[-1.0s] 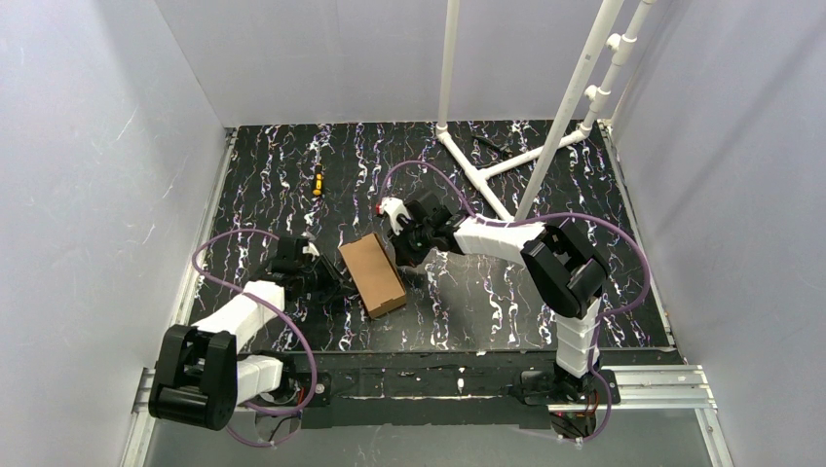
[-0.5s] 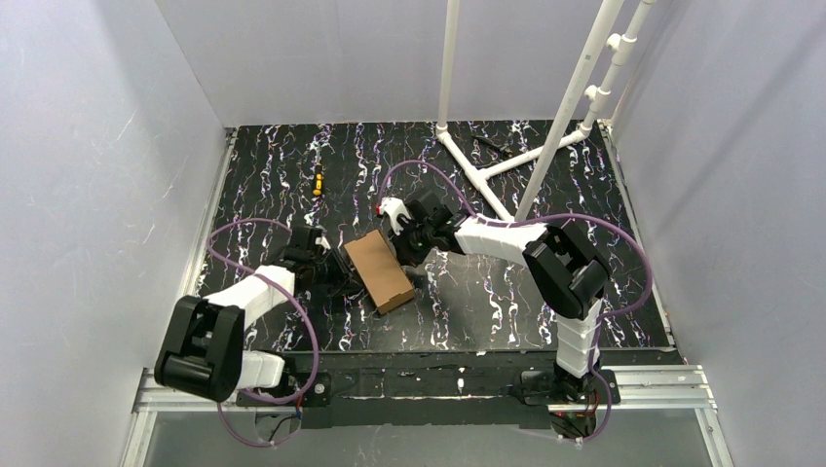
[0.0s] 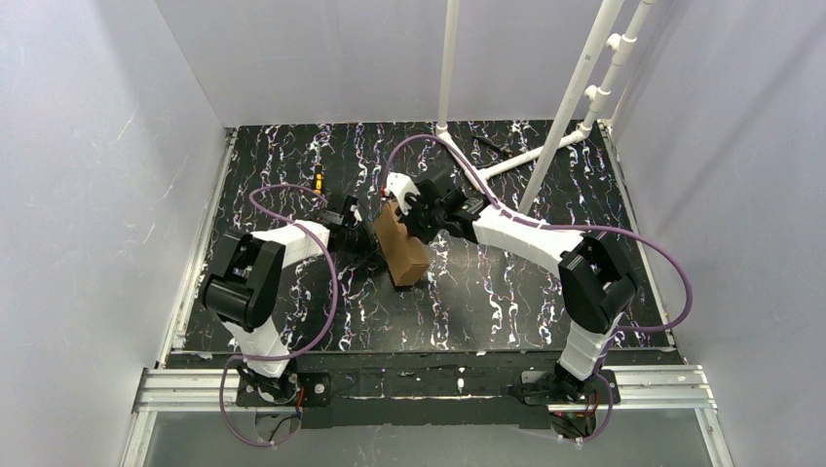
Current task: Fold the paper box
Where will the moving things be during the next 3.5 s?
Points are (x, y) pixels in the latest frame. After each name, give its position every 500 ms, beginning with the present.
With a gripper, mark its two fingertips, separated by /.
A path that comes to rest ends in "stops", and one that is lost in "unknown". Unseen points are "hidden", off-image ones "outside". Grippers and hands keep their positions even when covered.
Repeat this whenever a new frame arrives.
brown cardboard box: (400, 245) (401, 262) (404, 261) (407, 257) (410, 252) stops
robot's left gripper: (385, 262)/(388, 260) (367, 259)/(370, 256) (363, 269)/(367, 266) (383, 262)/(385, 260) (367, 254)/(371, 251) (318, 208)/(343, 202) (304, 219)/(331, 212) (300, 226)/(326, 211)
robot's right gripper: (409, 234)/(409, 234) (386, 258)/(386, 258) (418, 241)/(419, 239) (427, 253)/(427, 252) (442, 243)/(443, 242) (467, 196)/(487, 162) (505, 176)/(532, 148) (510, 173)/(538, 151)

